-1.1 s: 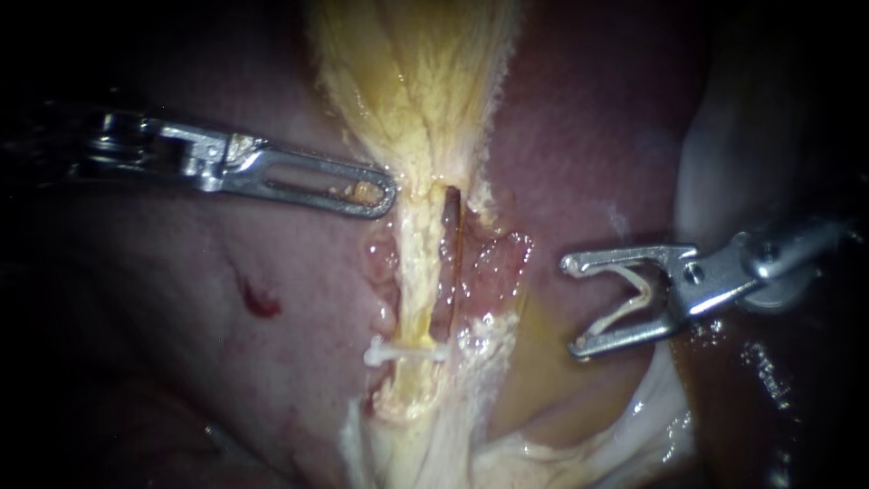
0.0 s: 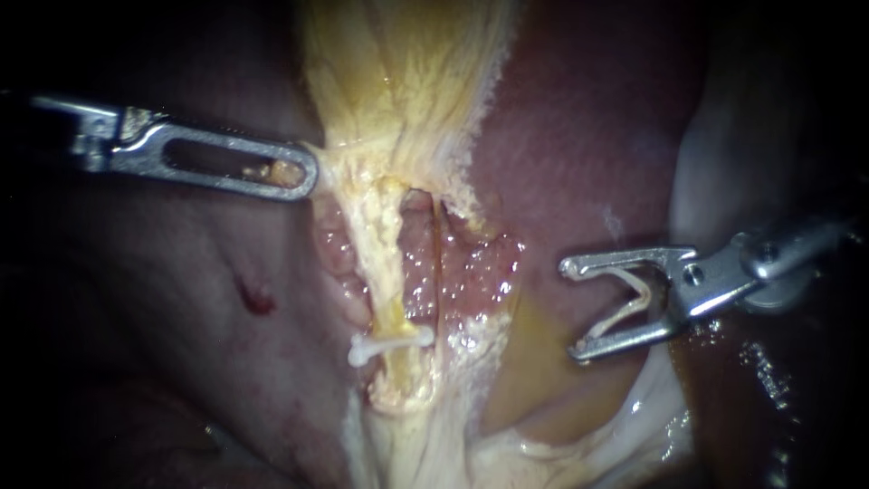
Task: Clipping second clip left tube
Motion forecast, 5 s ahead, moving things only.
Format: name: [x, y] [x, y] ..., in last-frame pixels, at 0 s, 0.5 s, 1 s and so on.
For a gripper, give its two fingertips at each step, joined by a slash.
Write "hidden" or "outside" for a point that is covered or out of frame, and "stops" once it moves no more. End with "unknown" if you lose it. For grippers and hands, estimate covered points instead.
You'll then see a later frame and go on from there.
white V-shaped surgical clip: [616, 304] [556, 314] [496, 323] [462, 312] [449, 312] [410, 342] [390, 353] [387, 372] [382, 399] stops
white closed surgical clip: [391, 344] [392, 346] [394, 348] [394, 348] [394, 348] [392, 352] [384, 357] [382, 365] [377, 391] stops
left gripper: [318, 171]/[314, 178] [320, 177]/[316, 183] [323, 182]/[319, 187] [323, 183]/[319, 189] [323, 185]/[319, 190] [329, 185]/[324, 190] stops
right gripper: [561, 266]/[570, 356] [504, 280]/[510, 364] [447, 295]/[449, 372] [414, 285]/[418, 356] [401, 285]/[406, 356] [363, 312]/[368, 390] [338, 325]/[348, 398] [330, 345]/[349, 422] [322, 374]/[348, 454] [322, 376]/[349, 454] [327, 380]/[345, 435]

